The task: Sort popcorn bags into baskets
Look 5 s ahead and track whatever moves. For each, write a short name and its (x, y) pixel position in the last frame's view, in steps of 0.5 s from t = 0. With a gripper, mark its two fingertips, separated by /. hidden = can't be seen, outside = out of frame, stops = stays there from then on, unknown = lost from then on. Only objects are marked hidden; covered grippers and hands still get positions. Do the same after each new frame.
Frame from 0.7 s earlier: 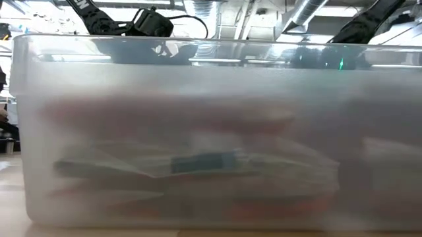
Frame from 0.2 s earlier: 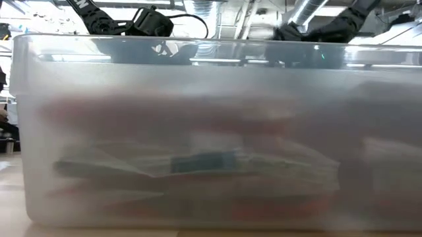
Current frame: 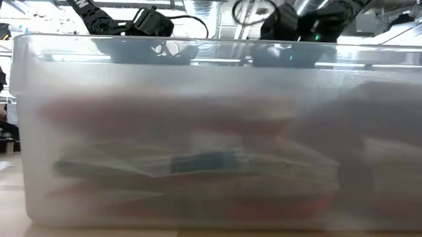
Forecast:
red popcorn bag in clear wrapper: hidden hidden hidden hidden hidden hidden hidden hidden (297, 82) (346, 54) (356, 71)
left gripper: (166, 102)/(189, 99) (186, 119)/(212, 115) (202, 129)/(229, 126) (212, 132)/(236, 128) (220, 129)/(241, 126) (229, 126)/(246, 123) (239, 117)/(251, 115) (241, 112)/(256, 110) (198, 49)/(218, 47) outside outside
right gripper: (274, 102)/(307, 105) (295, 111)/(328, 115) (305, 119)/(336, 122) (307, 124)/(334, 125) (307, 123)/(328, 124) (307, 119)/(318, 121) (301, 115)/(310, 116) (295, 110)/(303, 111) (297, 82)/(305, 84) (323, 53)/(333, 54) (333, 71)/(343, 72)

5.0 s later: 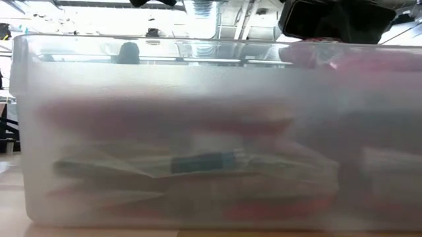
red popcorn bag in clear wrapper: (356, 71) (356, 78) (356, 84) (369, 91) stops
left gripper: outside outside outside outside outside outside outside (100, 33)/(108, 51) (99, 41)/(105, 52) (98, 48)/(103, 54) (98, 50)/(102, 54)
right gripper: (333, 71)/(343, 72) (323, 72)/(341, 74) (313, 74)/(340, 75) (278, 41)/(303, 43) outside outside outside (333, 58)/(343, 47) (336, 63)/(345, 55) (339, 68)/(348, 62) (340, 68)/(348, 63)

